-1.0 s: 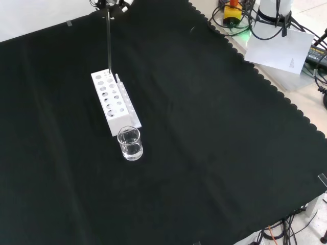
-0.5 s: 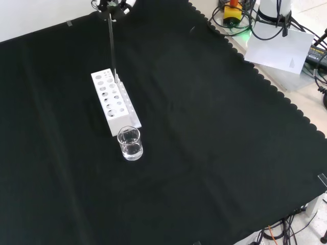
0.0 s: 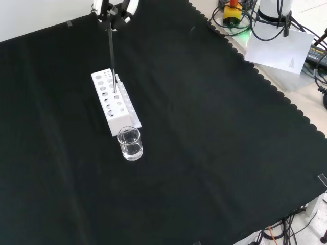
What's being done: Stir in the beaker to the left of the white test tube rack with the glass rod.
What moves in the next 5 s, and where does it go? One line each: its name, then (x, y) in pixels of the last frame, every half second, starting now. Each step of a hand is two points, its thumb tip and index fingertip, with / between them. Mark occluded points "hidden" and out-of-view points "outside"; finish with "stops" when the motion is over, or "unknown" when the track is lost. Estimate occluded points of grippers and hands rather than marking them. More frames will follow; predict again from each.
glass rod: (112, 54) (119, 71) (126, 91) (128, 102) (128, 107) (127, 113) (129, 119) (127, 122) (124, 121) (121, 120) (127, 120)
five-fingered robot hand: (114, 24)/(106, 26) (121, 42)/(114, 44) (128, 62)/(122, 65) (130, 76)/(123, 79) (129, 82)/(122, 86) (128, 89)/(122, 93) (130, 97)/(124, 101) (128, 99)/(122, 103) (125, 98)/(119, 102) (122, 97)/(116, 101) (128, 98)/(122, 101)

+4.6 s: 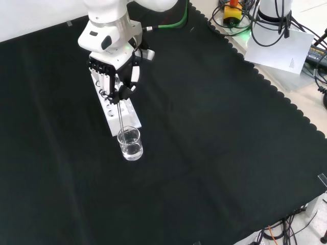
glass rod: (121, 120) (128, 120) (136, 121) (135, 123) (127, 124) (122, 123) (126, 121) (132, 120) (130, 120) (127, 120) (125, 119)
five-fingered robot hand: (122, 97)/(115, 101) (130, 98)/(123, 101) (138, 99)/(132, 102) (137, 101)/(131, 105) (129, 102)/(122, 106) (123, 101)/(117, 105) (127, 98)/(121, 102) (134, 98)/(128, 102) (131, 98)/(125, 101) (128, 97)/(122, 101) (126, 97)/(120, 101)

